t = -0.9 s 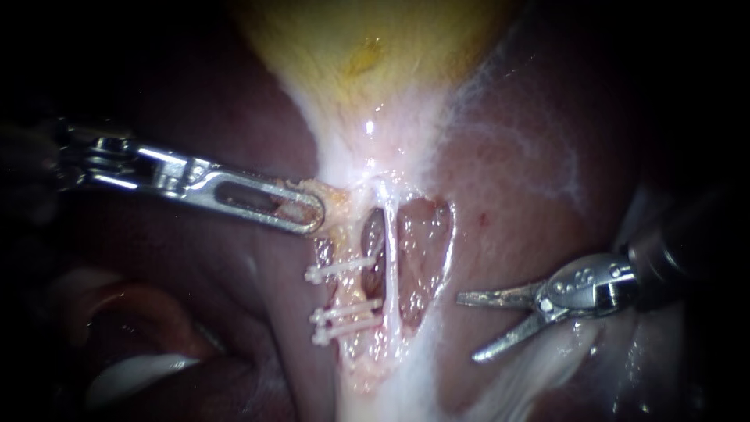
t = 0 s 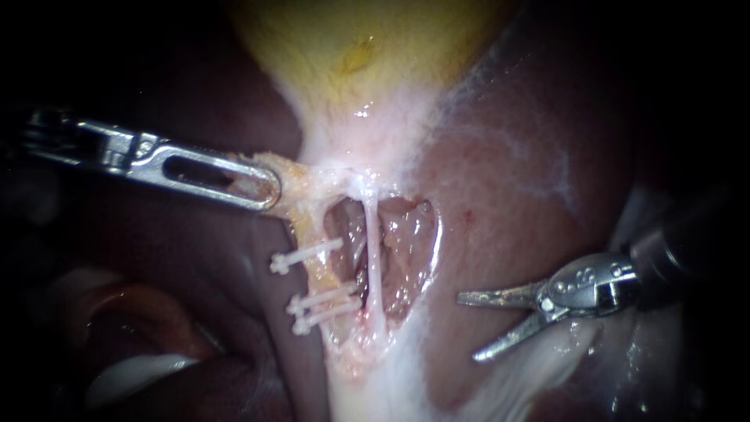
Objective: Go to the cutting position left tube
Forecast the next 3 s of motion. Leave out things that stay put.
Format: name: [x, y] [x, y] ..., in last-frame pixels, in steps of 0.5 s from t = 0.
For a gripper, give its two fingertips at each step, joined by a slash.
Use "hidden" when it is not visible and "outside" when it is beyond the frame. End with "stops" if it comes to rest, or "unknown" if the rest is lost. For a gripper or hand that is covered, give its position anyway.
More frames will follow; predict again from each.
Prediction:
right gripper: [457, 298]/[475, 359] [423, 285]/[437, 347] [367, 259]/[363, 320] [340, 252]/[338, 312] [331, 260]/[318, 315] [315, 265]/[292, 314] [297, 272]/[264, 318]

